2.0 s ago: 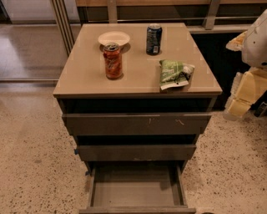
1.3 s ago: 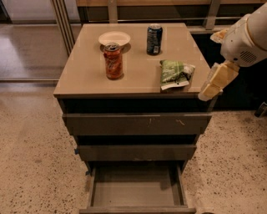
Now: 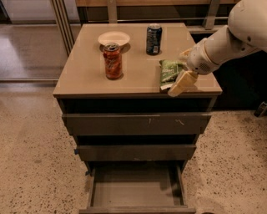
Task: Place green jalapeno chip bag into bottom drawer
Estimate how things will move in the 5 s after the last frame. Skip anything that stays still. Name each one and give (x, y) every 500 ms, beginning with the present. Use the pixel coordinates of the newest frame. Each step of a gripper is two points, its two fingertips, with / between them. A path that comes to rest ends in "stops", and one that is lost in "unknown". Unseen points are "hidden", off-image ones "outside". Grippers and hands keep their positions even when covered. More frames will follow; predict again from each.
green jalapeno chip bag: (176, 74) (175, 74) (174, 74) (174, 77) (174, 87) (176, 98) (173, 99) (174, 121) (174, 143) (173, 151) (171, 158)
robot gripper: (179, 58)/(171, 94) (173, 65)/(169, 85) (173, 69)/(171, 79) (172, 73)/(171, 80) (173, 78)/(174, 86) (177, 86)/(181, 95) (174, 86)/(177, 96) (175, 109)/(179, 119) (177, 133)/(181, 141) (177, 142)/(180, 150) (175, 150)/(178, 158)

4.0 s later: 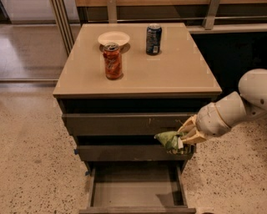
green jalapeno chip bag: (174, 143) (173, 151) (171, 158) (164, 168) (161, 174) (160, 176) (157, 178) (155, 179) (153, 179) (150, 178) (148, 178)
robot gripper: (177, 133)/(181, 141) (177, 142)/(180, 150) (175, 150)/(178, 158) (166, 162)/(169, 169) (163, 168)/(165, 175) (161, 171)/(164, 178) (159, 173)/(161, 180) (157, 175)/(159, 182) (155, 176)/(157, 182) (152, 175)/(154, 182) (150, 174)/(151, 181)

